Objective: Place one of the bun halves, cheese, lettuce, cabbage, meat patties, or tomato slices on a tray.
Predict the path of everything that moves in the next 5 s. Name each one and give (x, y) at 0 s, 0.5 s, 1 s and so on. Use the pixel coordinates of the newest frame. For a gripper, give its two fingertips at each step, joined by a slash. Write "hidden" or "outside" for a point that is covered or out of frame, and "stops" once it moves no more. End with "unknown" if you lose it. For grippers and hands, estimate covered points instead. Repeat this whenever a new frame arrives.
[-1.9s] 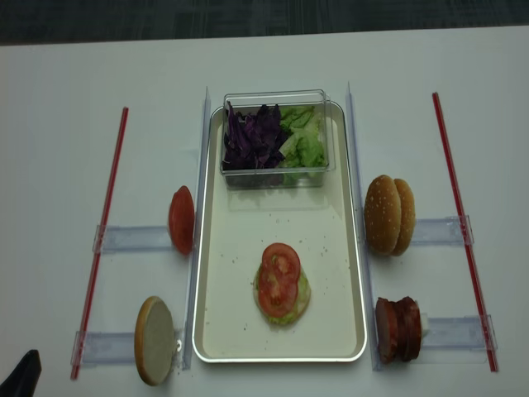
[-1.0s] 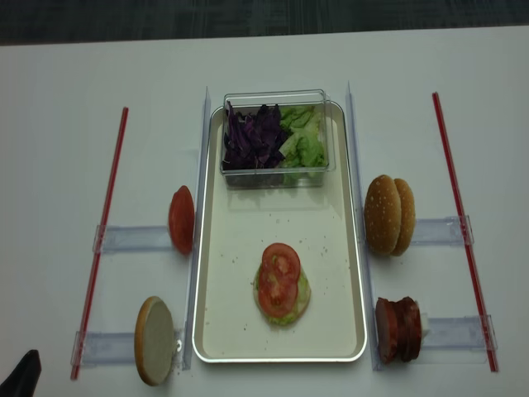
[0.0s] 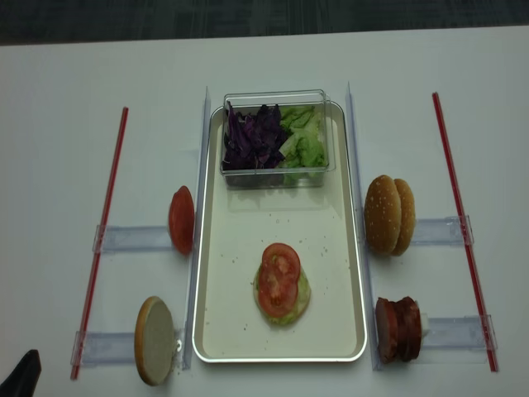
right gripper: outside outside outside outside outside (452, 317)/(470, 321) (421, 337)/(439, 335) (400, 352)/(418, 346) (390, 341)/(407, 337) (381, 330)/(398, 327) (377, 326)/(394, 323)

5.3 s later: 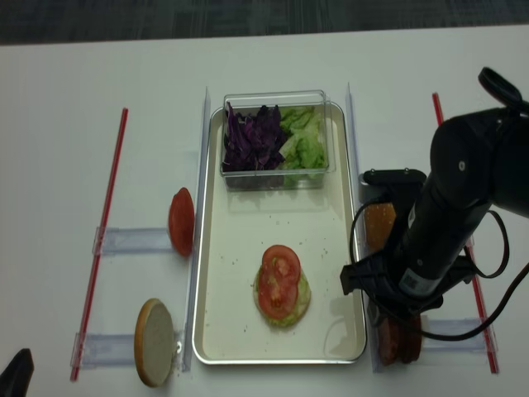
round meat slice: (386, 330) (386, 330) (387, 332) (387, 331) (388, 324) (386, 309) (380, 290) (369, 280) (350, 276) (320, 278) (298, 273)
right gripper: (374, 326)/(393, 323) (380, 326)/(394, 323) (383, 325)/(393, 323) (384, 325)/(393, 323) (388, 315)/(396, 313) (387, 301)/(396, 299) (381, 283)/(390, 281) (371, 274)/(379, 272) (351, 270)/(359, 269) (322, 270)/(330, 272) (302, 264)/(308, 268)

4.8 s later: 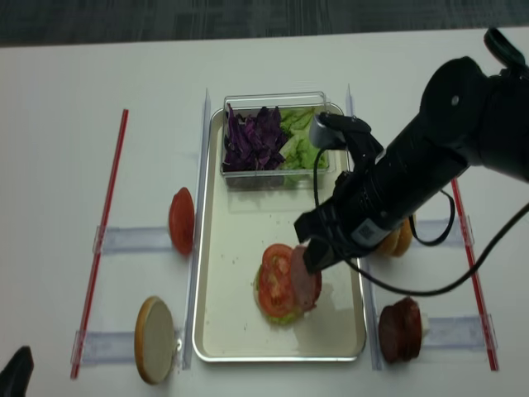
round meat slice: (305, 279) (290, 269) (273, 278) (277, 273) (278, 274) (278, 276) (278, 281) (281, 283) stops
right gripper: (308, 270)/(314, 273) (295, 260)/(300, 264) (278, 266)/(283, 272) (283, 261)/(288, 267) (283, 261)/(288, 268) (283, 262)/(288, 269) (282, 266)/(292, 273) (277, 263)/(305, 275) (283, 257)/(311, 267) (292, 255)/(323, 262) (307, 258)/(340, 262)

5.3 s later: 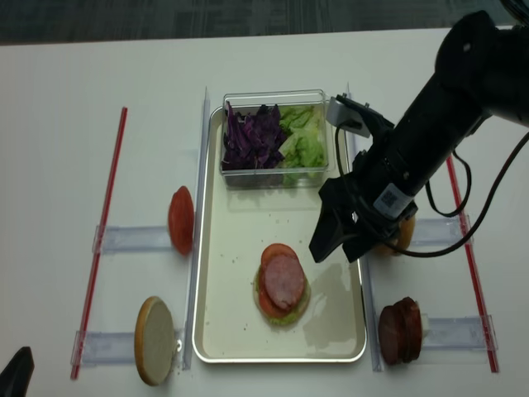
right gripper: (315, 260)/(350, 261) (337, 241)/(372, 239) (367, 241)/(404, 236) (398, 239)/(436, 229) (414, 233)/(451, 223) (434, 225)/(471, 217) (467, 213)/(507, 211) (471, 214)/(510, 213) (482, 231)/(519, 227) (492, 247)/(527, 241) (499, 293)/(527, 289)

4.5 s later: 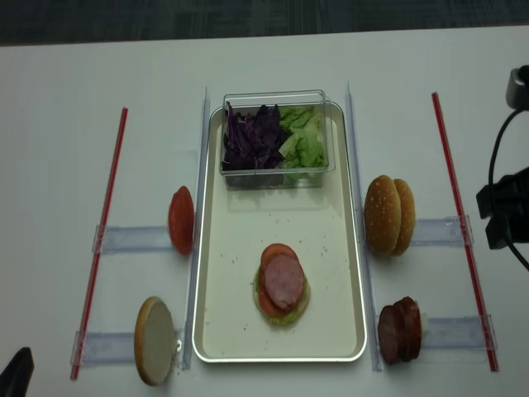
right gripper: (493, 248)/(527, 241) (500, 295)/(527, 291) (507, 341)/(527, 340) (514, 373)/(527, 373) (522, 385)/(527, 385) outside outside outside outside outside outside

